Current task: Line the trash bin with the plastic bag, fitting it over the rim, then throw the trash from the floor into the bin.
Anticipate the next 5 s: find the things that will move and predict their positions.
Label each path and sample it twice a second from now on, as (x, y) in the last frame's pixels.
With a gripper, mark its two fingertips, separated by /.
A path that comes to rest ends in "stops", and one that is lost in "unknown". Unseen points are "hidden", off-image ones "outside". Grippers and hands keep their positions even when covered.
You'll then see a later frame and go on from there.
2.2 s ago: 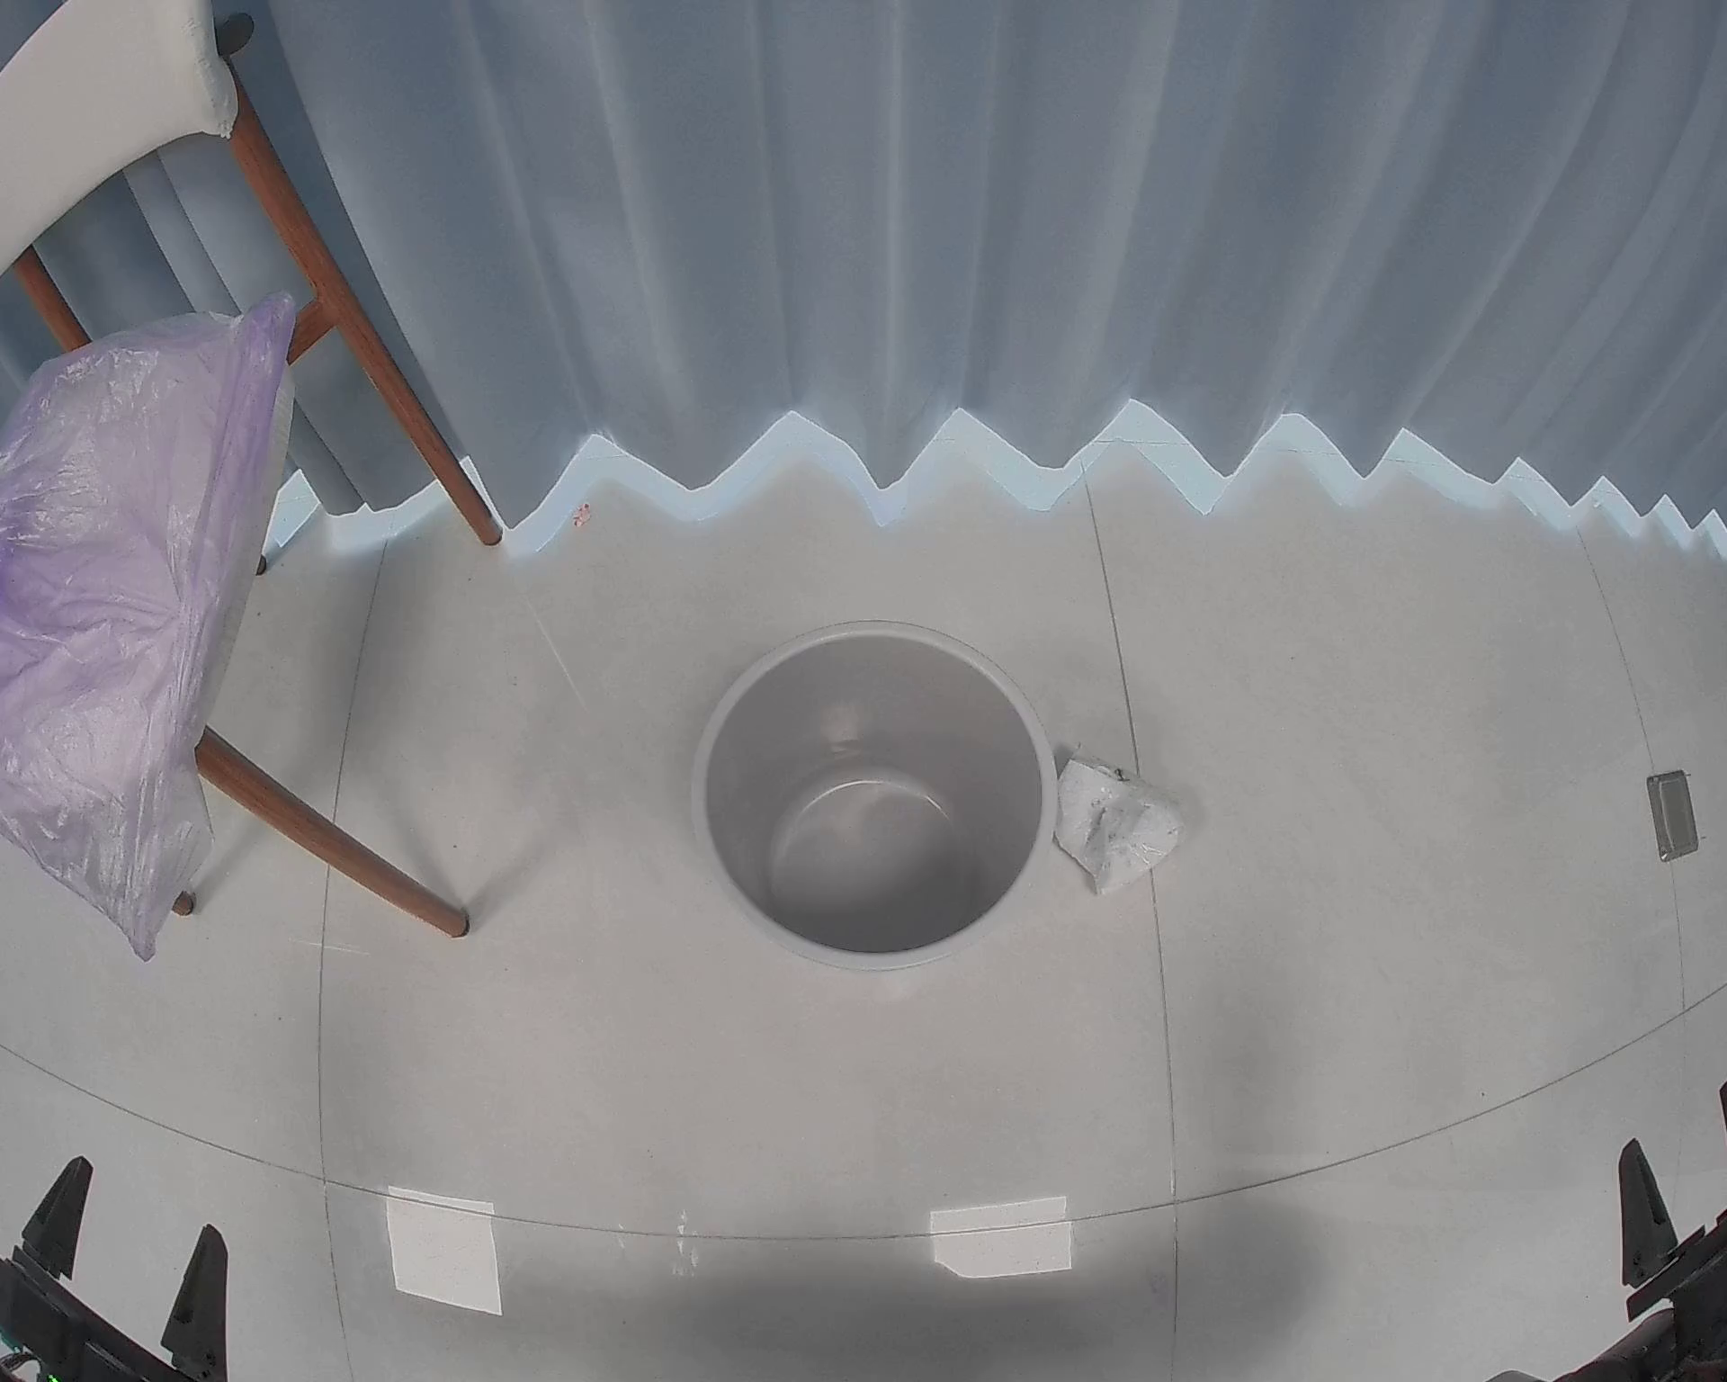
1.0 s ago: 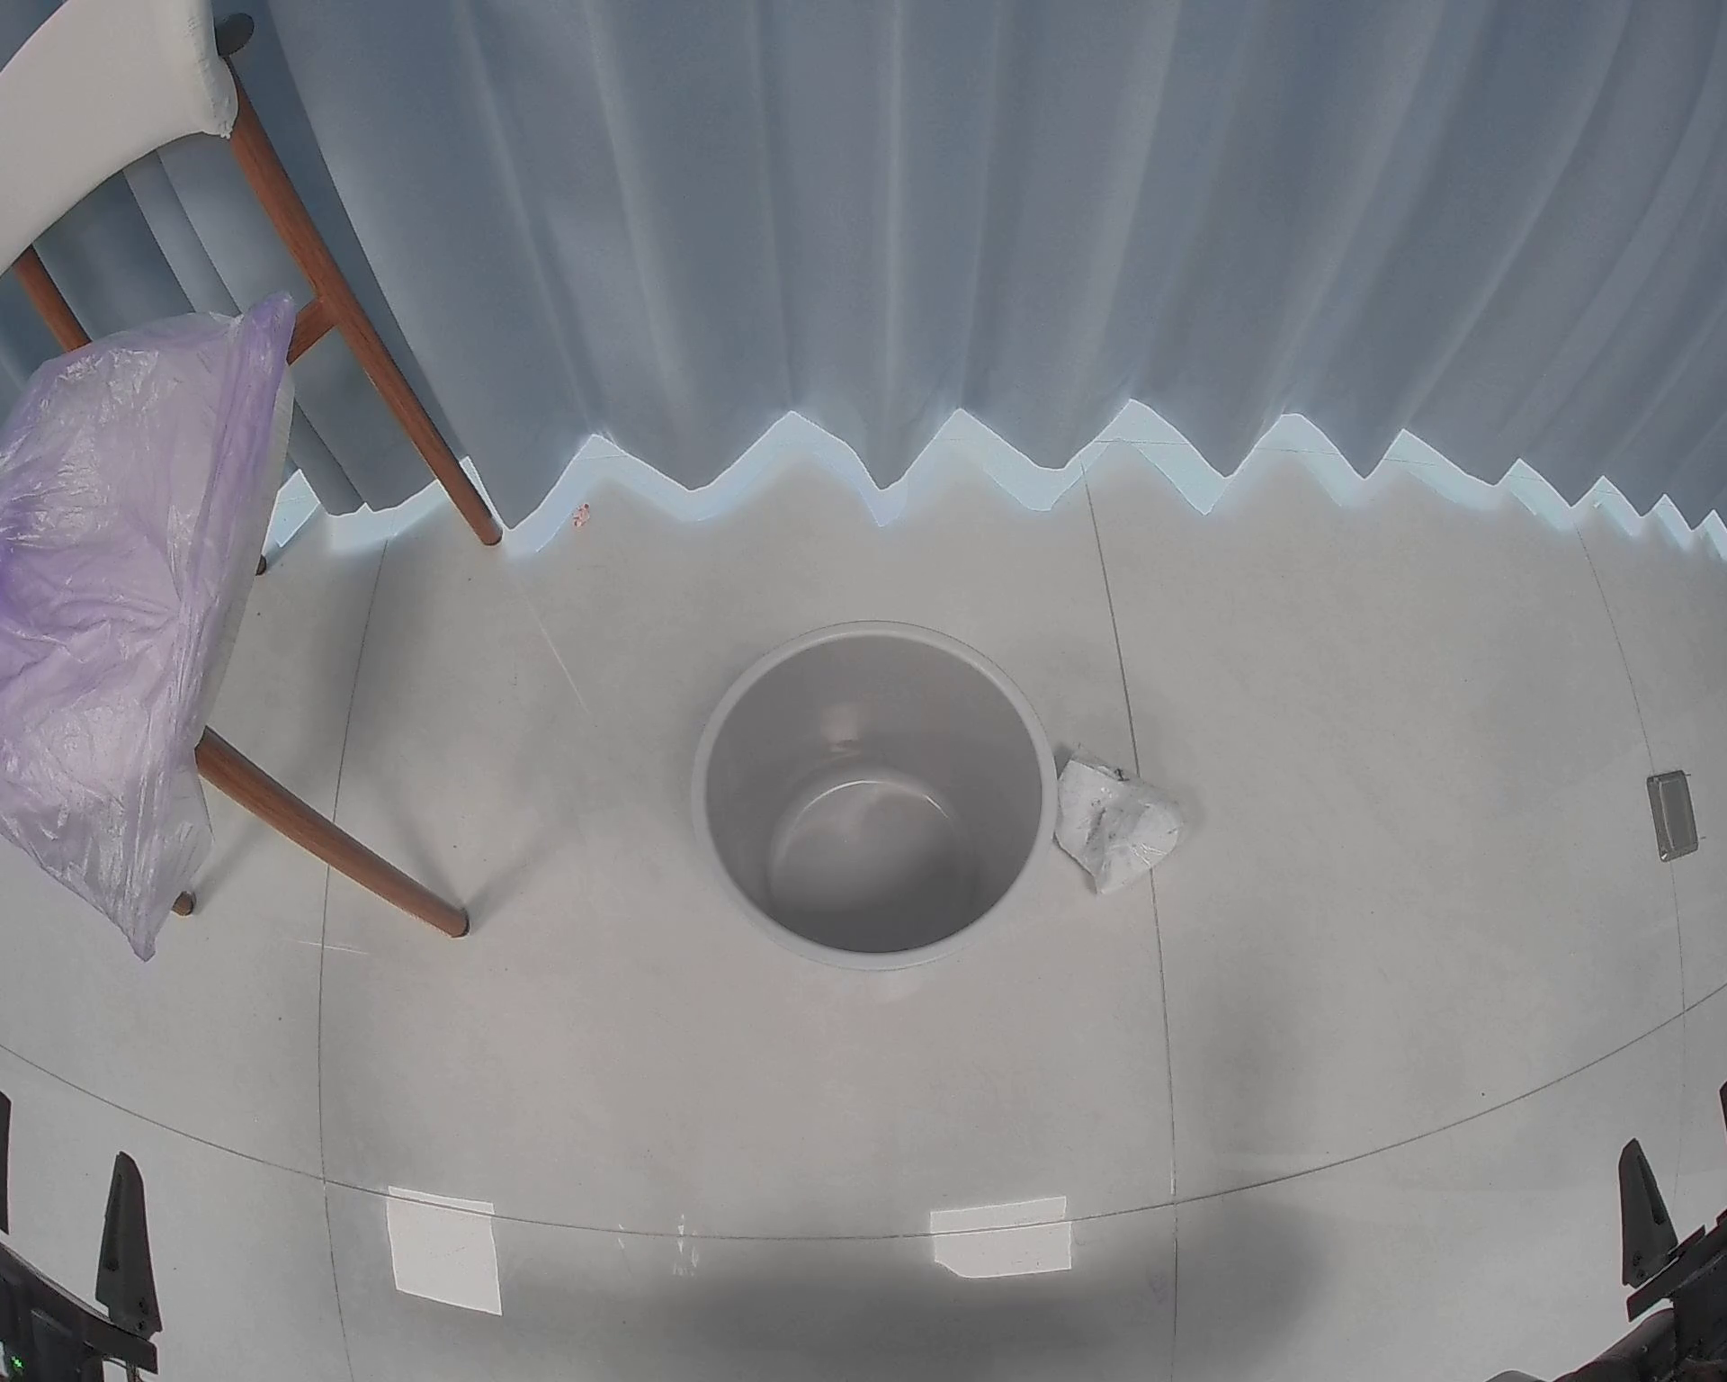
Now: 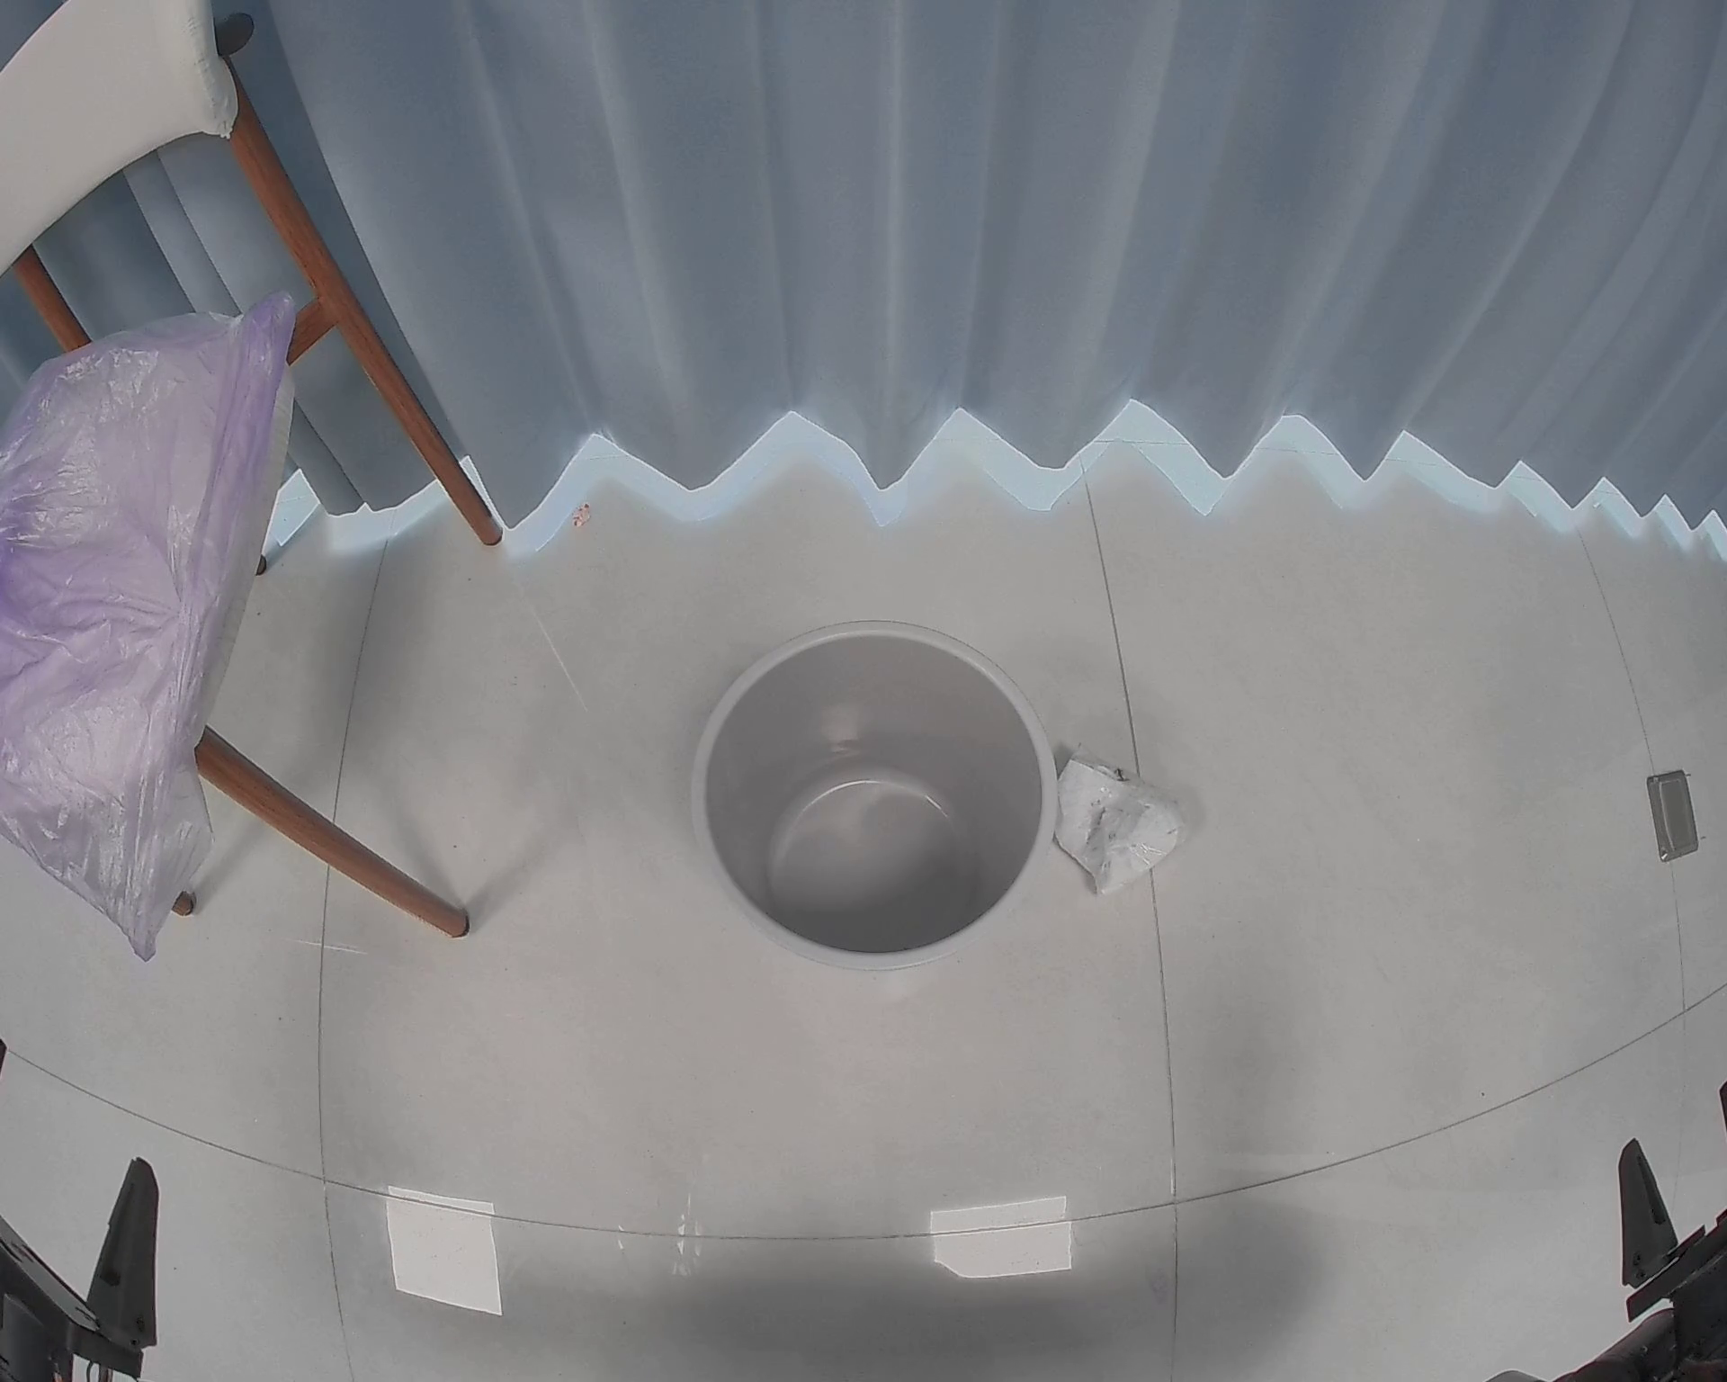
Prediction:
robot's left gripper: outside/(139, 1165) outside/(89, 1013) outside/(95, 870) outside/(112, 753) (0, 598)/(122, 656) (29, 566)/(156, 614) (75, 537)/(204, 574) (105, 534)/(231, 568) (145, 498)/(268, 533) (156, 538)/(278, 578) (200, 575)/(212, 579)

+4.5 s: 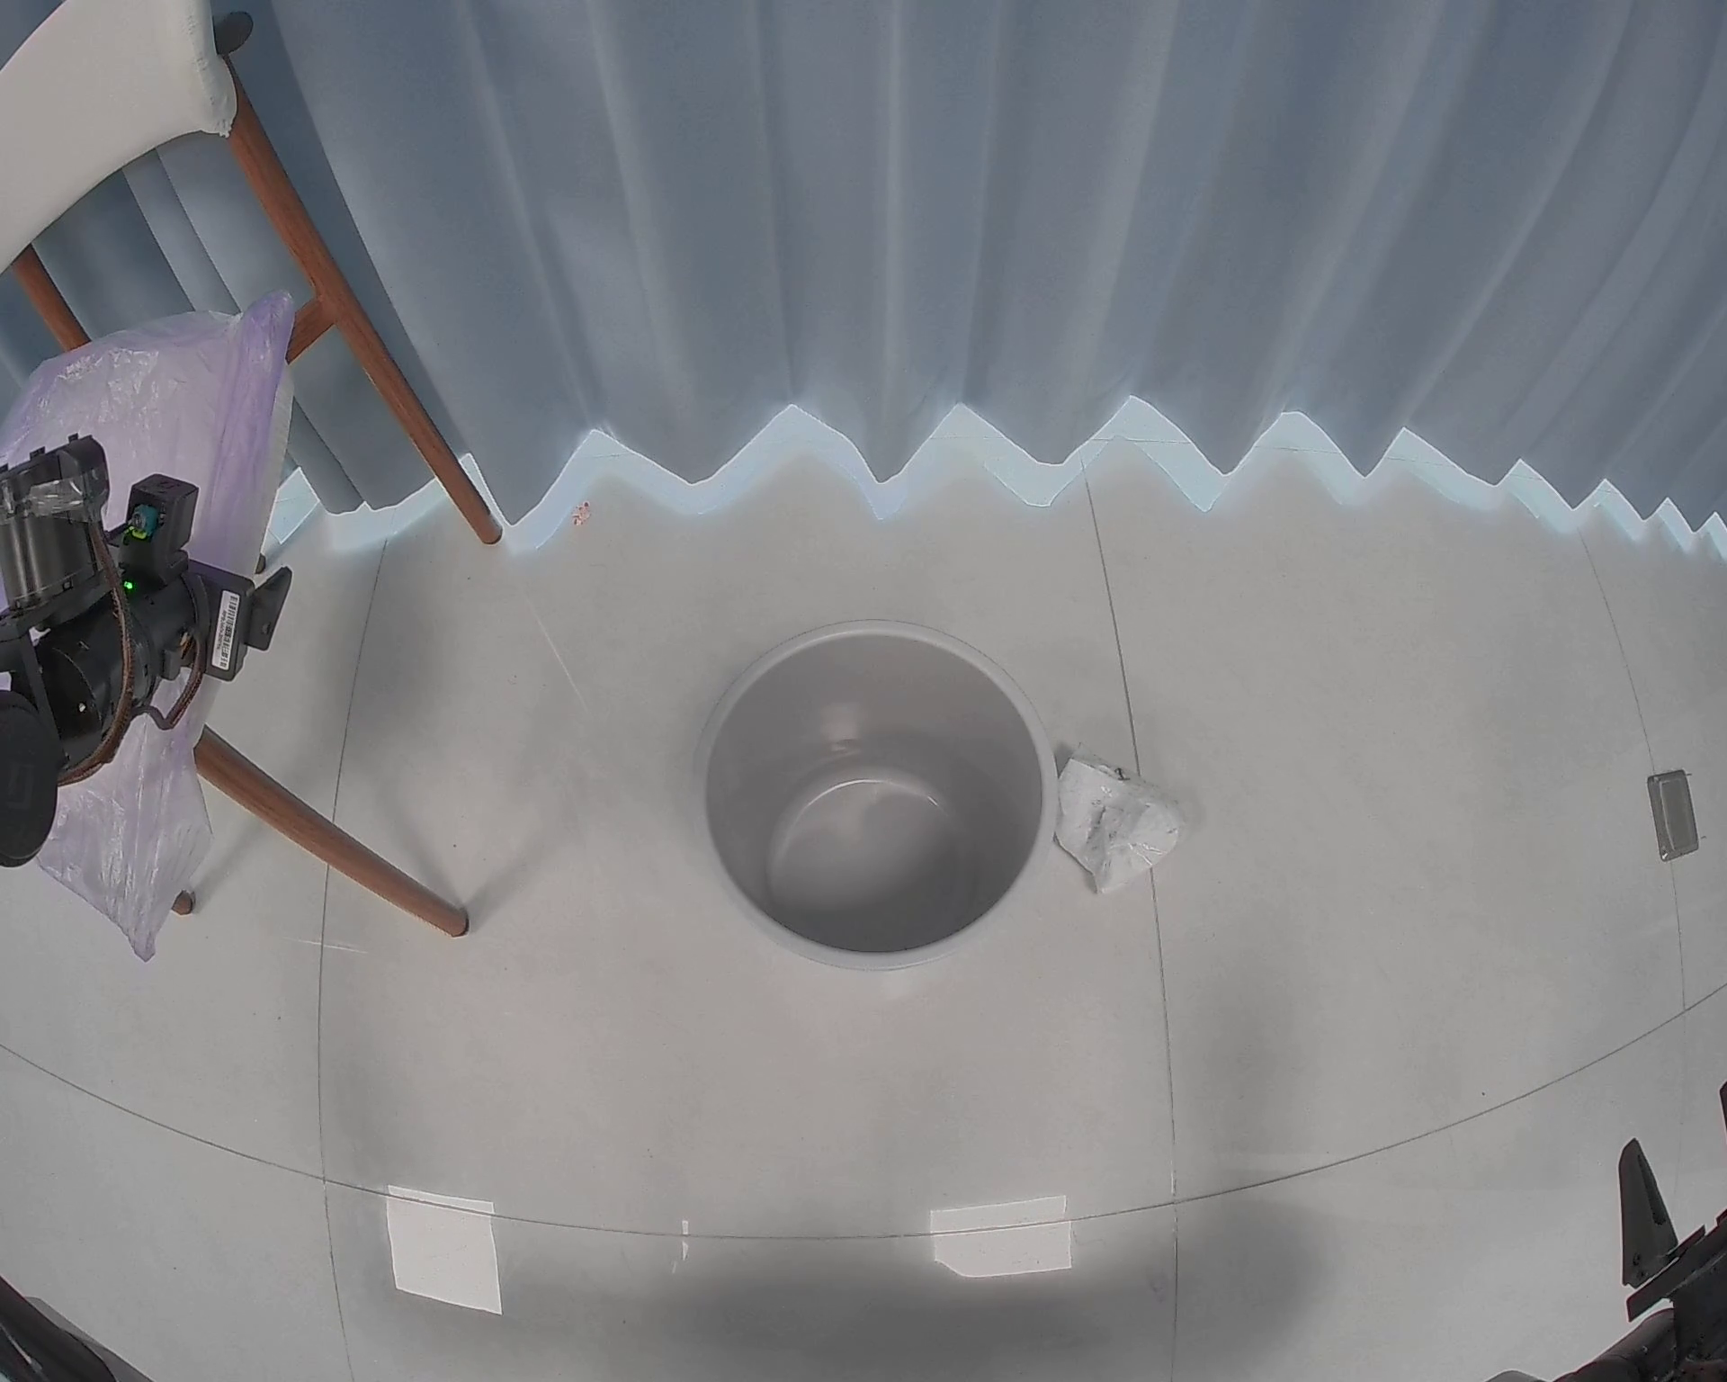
purple plastic bag: (113, 599) (117, 597) (122, 595) (143, 591) (220, 582) (325, 571) (423, 567) (513, 567) (588, 599) (735, 638) (833, 669)
robot's left gripper: (156, 538)/(278, 578) (200, 575)/(212, 579) (168, 569)/(177, 571) (207, 540)/(215, 541) (306, 507)/(314, 509) (450, 489)/(459, 493) (572, 473)/(583, 476) (672, 453)/(684, 455) (731, 440)/(743, 442) (792, 446)/(804, 449) (833, 444)/(846, 446)

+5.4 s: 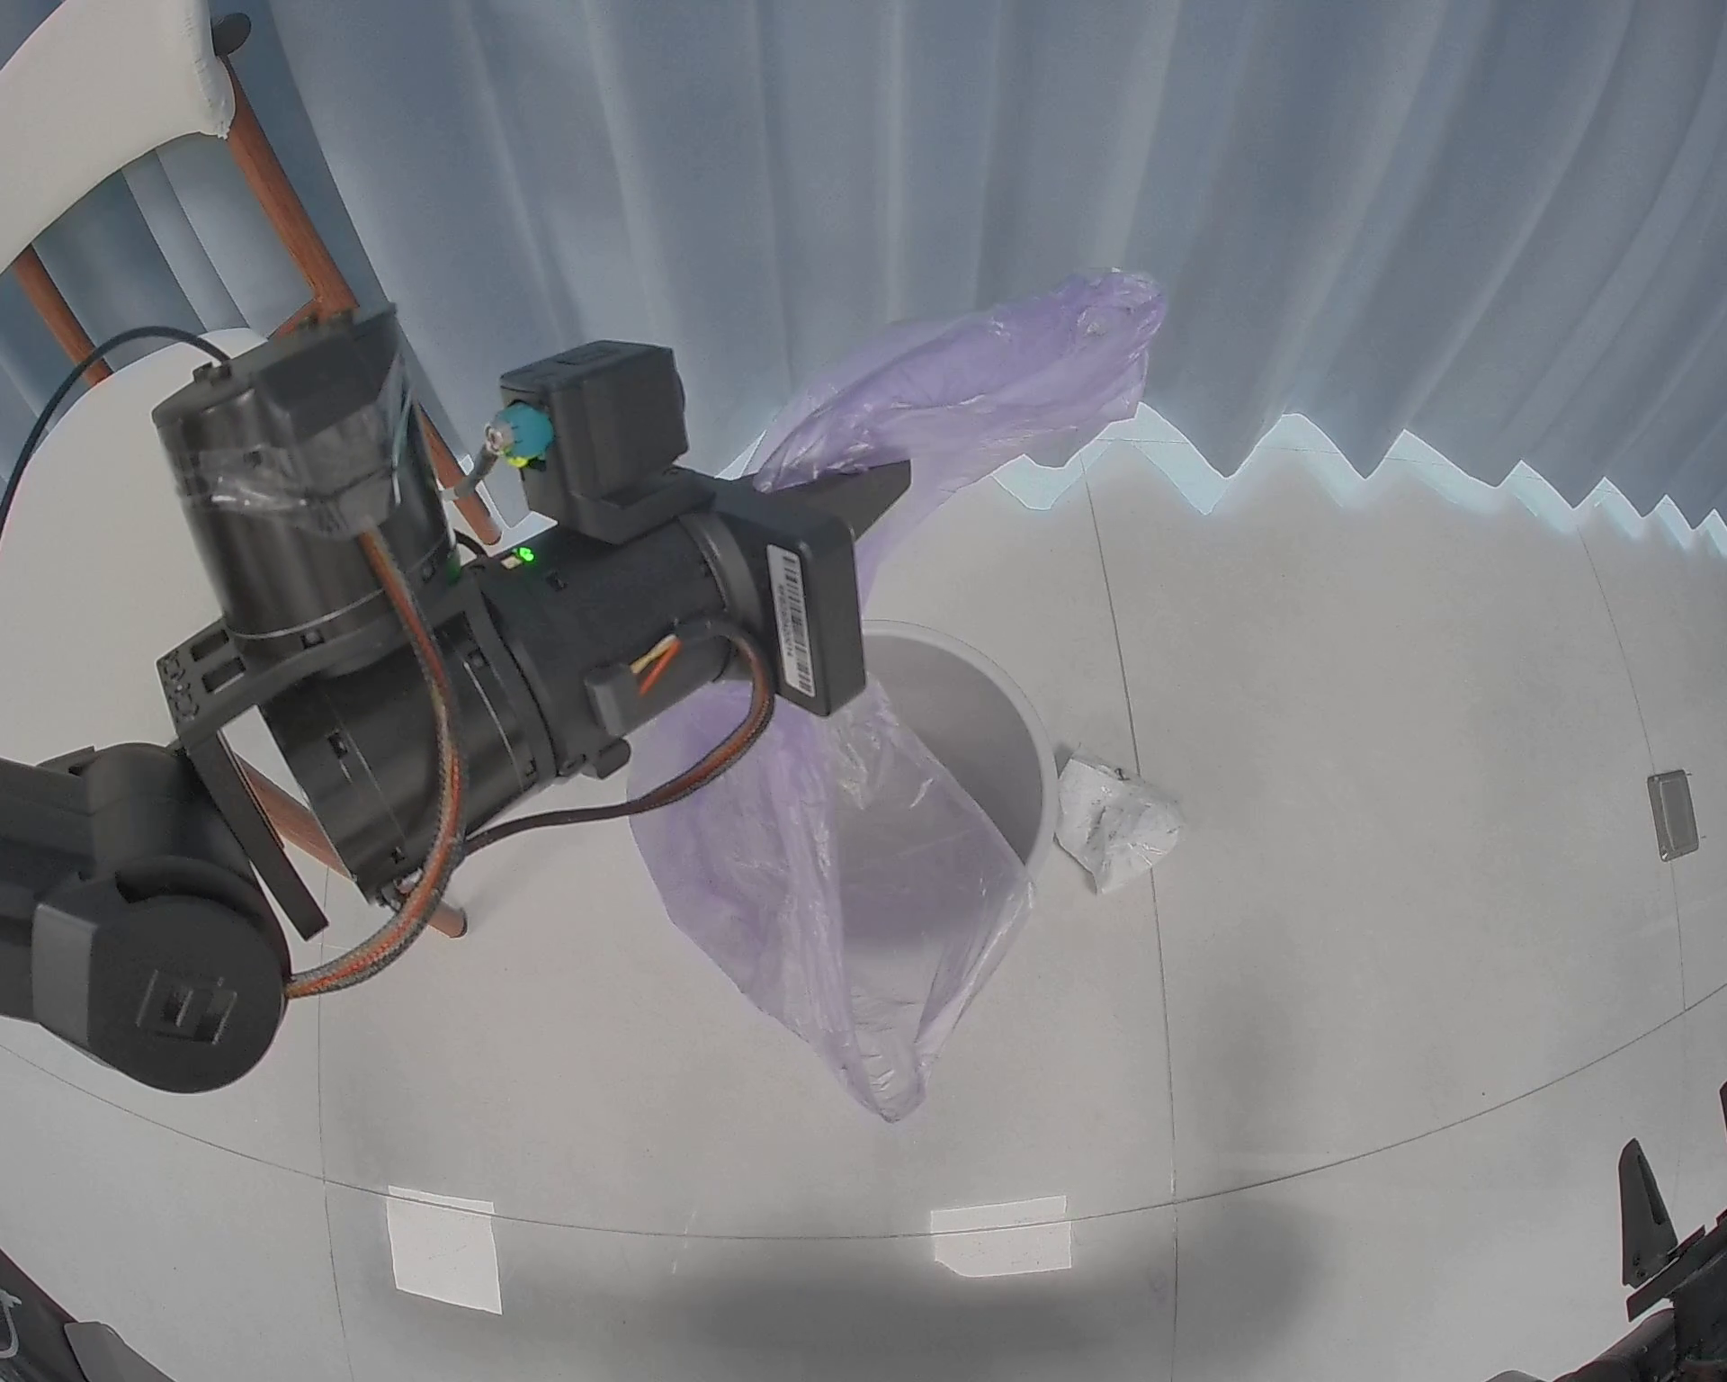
purple plastic bag: (853, 686) (899, 672) (919, 682) (940, 692) (961, 702) (984, 718) (1006, 735) (1015, 804) (1003, 953) (988, 952) (970, 804)
robot's left gripper: (886, 460)/(899, 463) (970, 420)/(983, 424) (1021, 418)/(1035, 421) (1006, 455)/(1018, 458) (1021, 515)/(1032, 518) (1121, 653)/(1132, 657) (1162, 815)/(1174, 822) (1067, 911)/(1079, 919) (1014, 937)/(1028, 948) (947, 805)/(961, 813) (925, 546)/(938, 550)

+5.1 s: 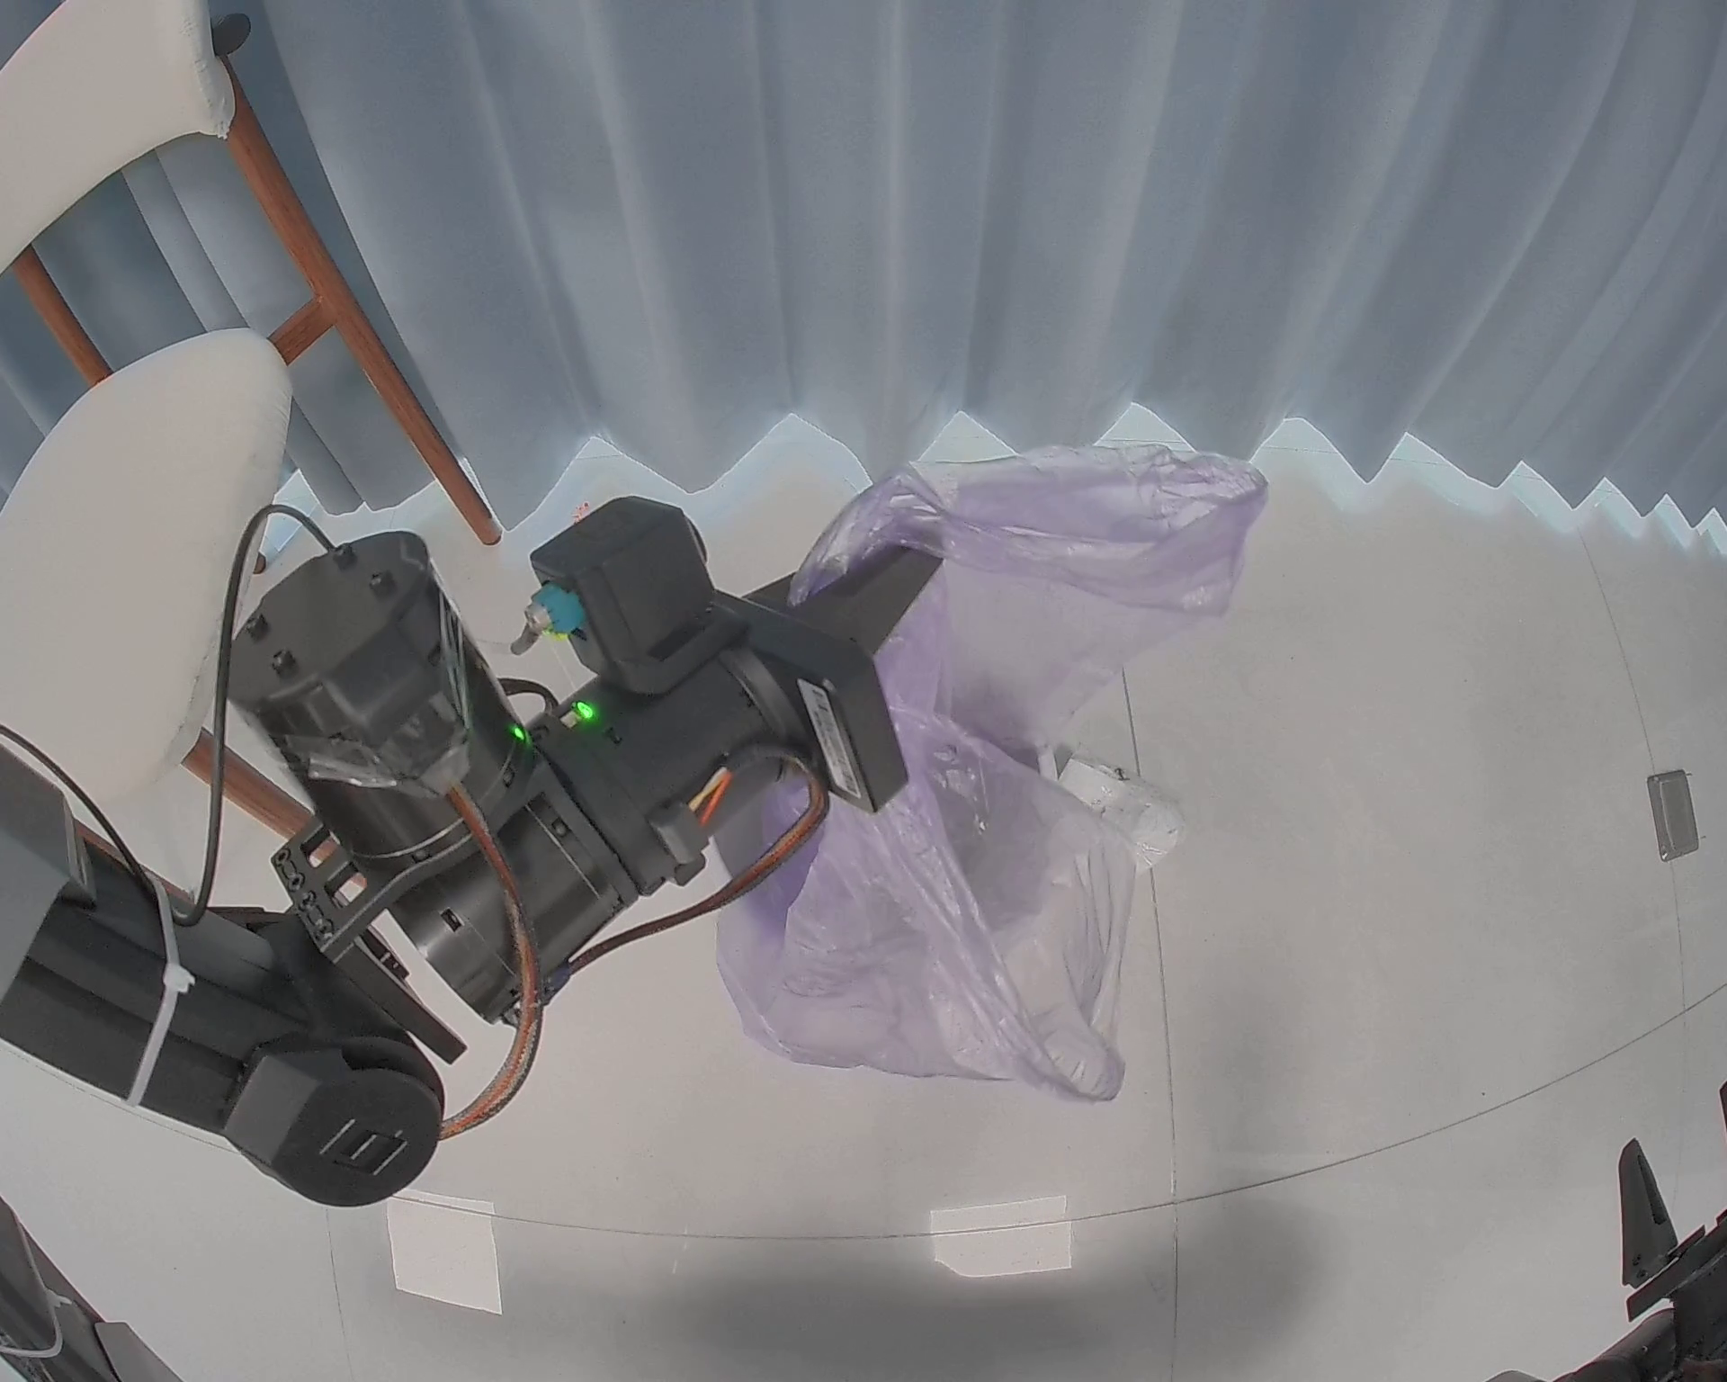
purple plastic bag: (966, 769) (931, 659) (934, 661) (928, 661) (926, 679) (913, 692) stops
robot's left gripper: (915, 531)/(927, 534) (833, 430)/(844, 430) (835, 438)/(845, 438) (830, 446)/(840, 446) (813, 484)/(822, 484) (779, 519)/(788, 520) stops
robot's right gripper: (1634, 1148)/(1724, 1095) (1634, 1148)/(1724, 1095) (1634, 1148)/(1724, 1095) (1634, 1148)/(1724, 1095) (1634, 1148)/(1724, 1095) (1634, 1148)/(1724, 1095) (1627, 1155)/(1720, 1096) (1631, 1150)/(1721, 1098) (1657, 1129)/outside (1703, 1085)/outside (1602, 1134)/(1598, 1114)

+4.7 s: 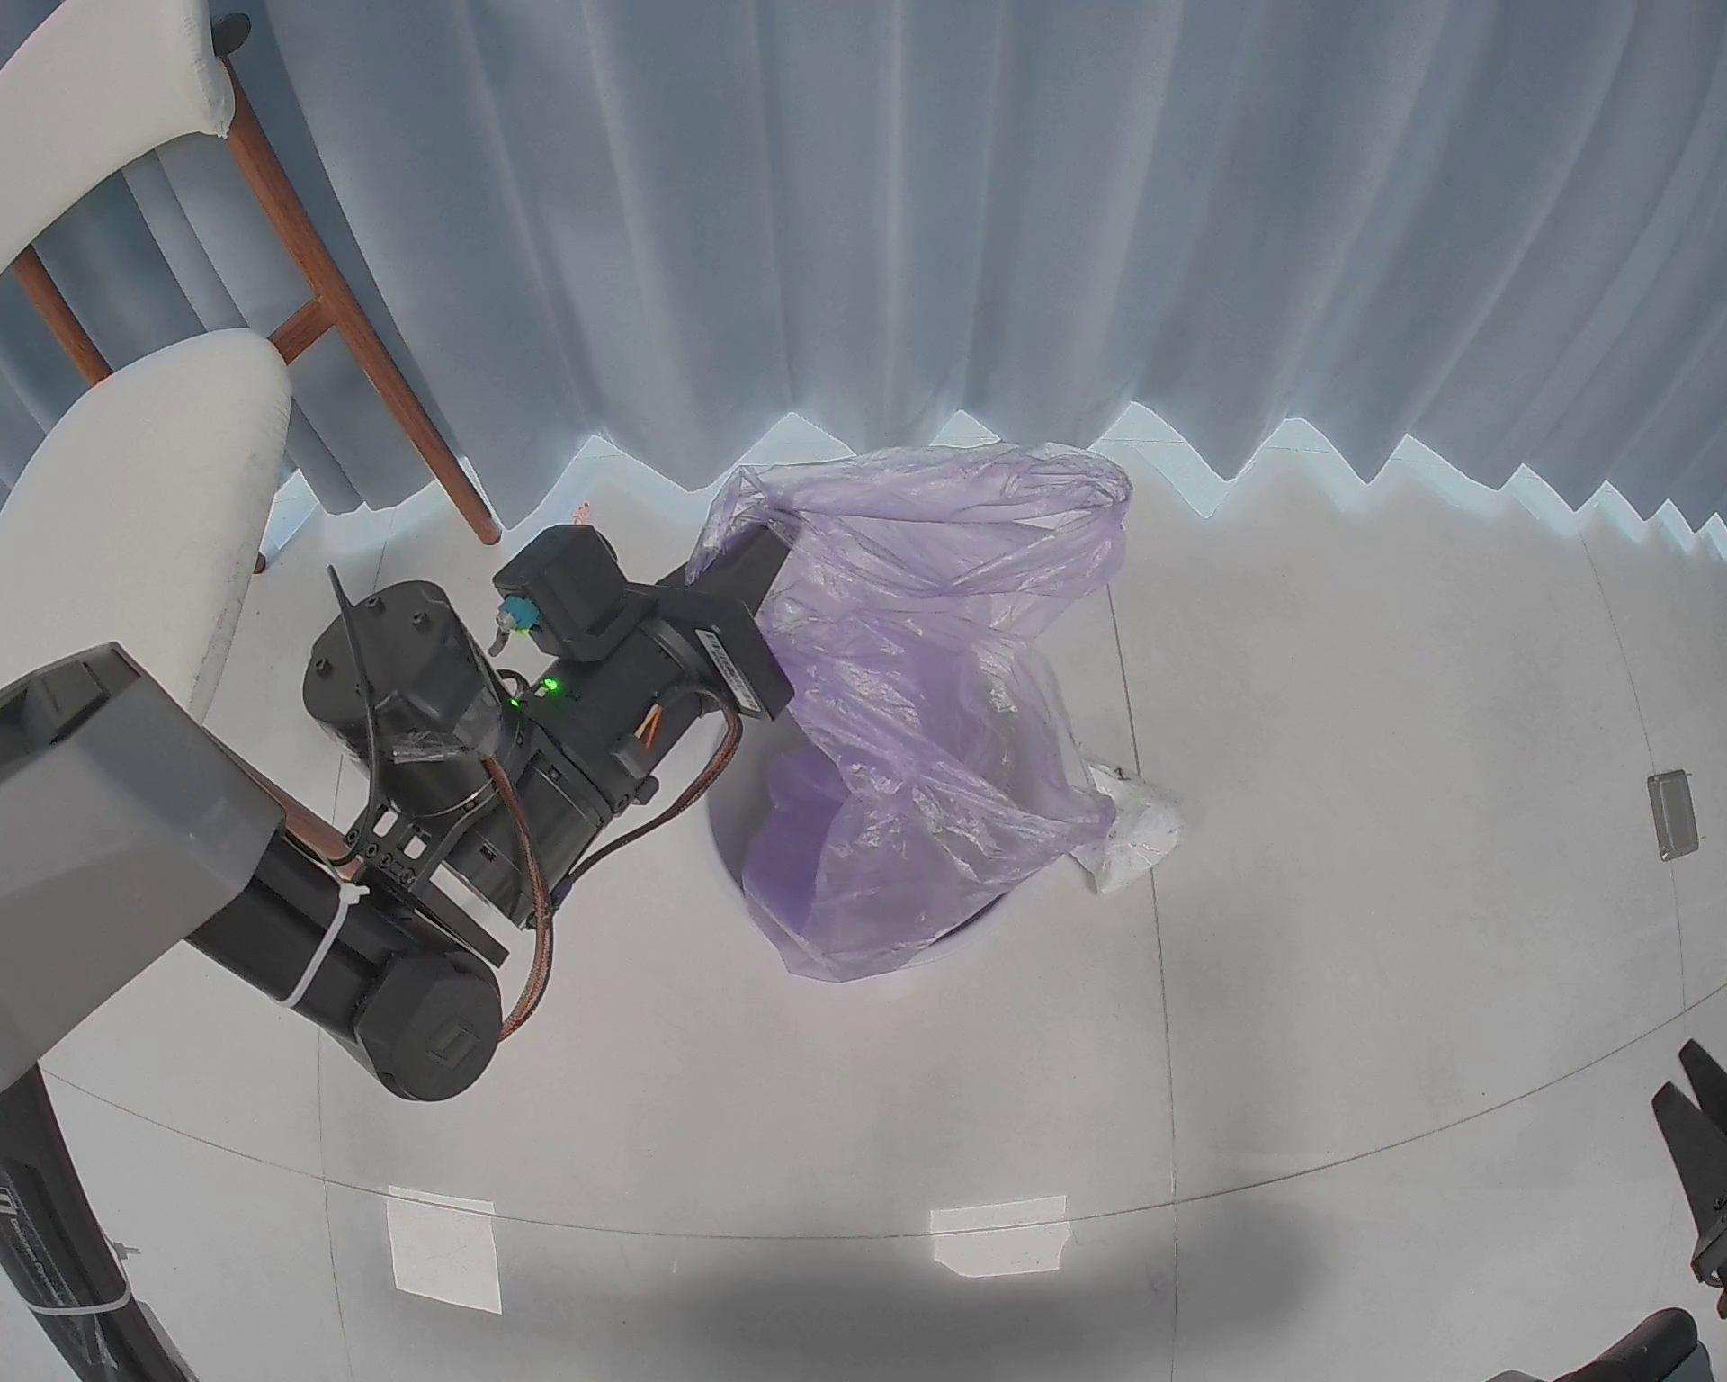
purple plastic bag: (915, 691) (911, 693) (909, 696) (909, 699) (909, 699) (899, 693) (893, 688) (895, 683) (902, 672) (903, 655) (896, 690)
robot's right gripper: (1664, 1093)/(1685, 1057) (1559, 1160)/(1553, 1145) (1450, 1280)/(1444, 1243) (1321, 1335)/(1343, 1297) outside/(1209, 1329) (992, 1347)/(1045, 1271) (820, 1192)/(900, 1164) (763, 1045)/(768, 1044) (785, 864)/(790, 865) (877, 792)/(882, 793) (821, 984)/(827, 984)

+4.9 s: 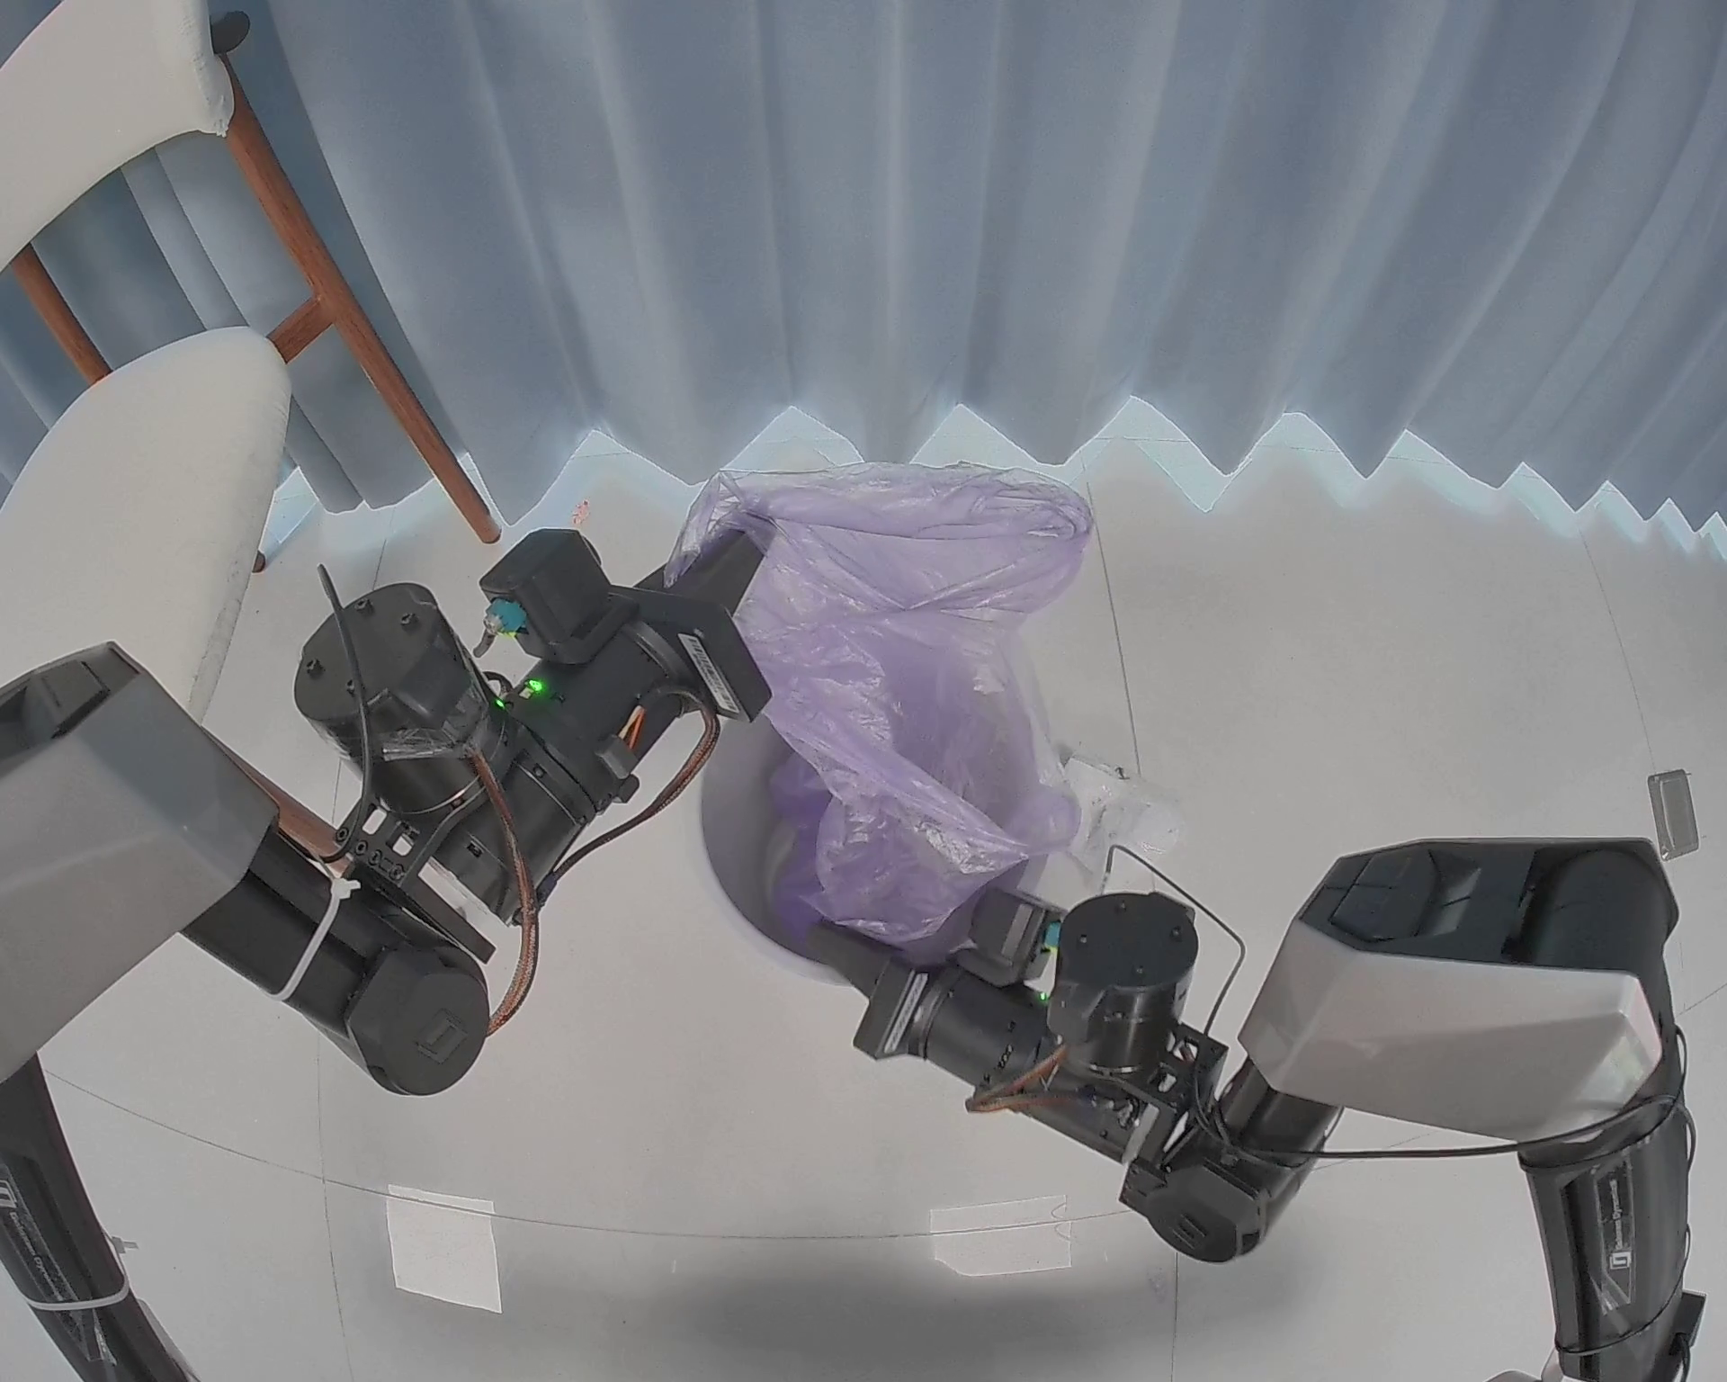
purple plastic bag: (899, 686) (885, 707) (877, 748) (879, 765) (881, 782) (878, 810) (887, 864) (928, 913) (954, 969) (968, 982) (976, 991)
robot's left gripper: (753, 518)/(762, 519) (744, 548)/(753, 549) (739, 618)/(748, 619) (754, 617)/(763, 618) (756, 642)/(765, 644) (744, 652)/(753, 653) (754, 674)/(763, 676) (797, 747)/(806, 750) (852, 810)/(862, 813) (868, 843)/(877, 846) (885, 870)/(895, 874)
robot's right gripper: (818, 937)/(824, 937) (868, 1069)/(875, 1066) (1149, 1019)/(1152, 1014) (1280, 970)/(1279, 965) (1354, 977)/(1349, 972) (1347, 983)/(1342, 978) (1306, 1025)/(1304, 1020) (1219, 1092)/(1221, 1091) (1231, 1012)/(1234, 1013) (1176, 1048)/(1258, 1054) (1159, 1018)/(1254, 1041)

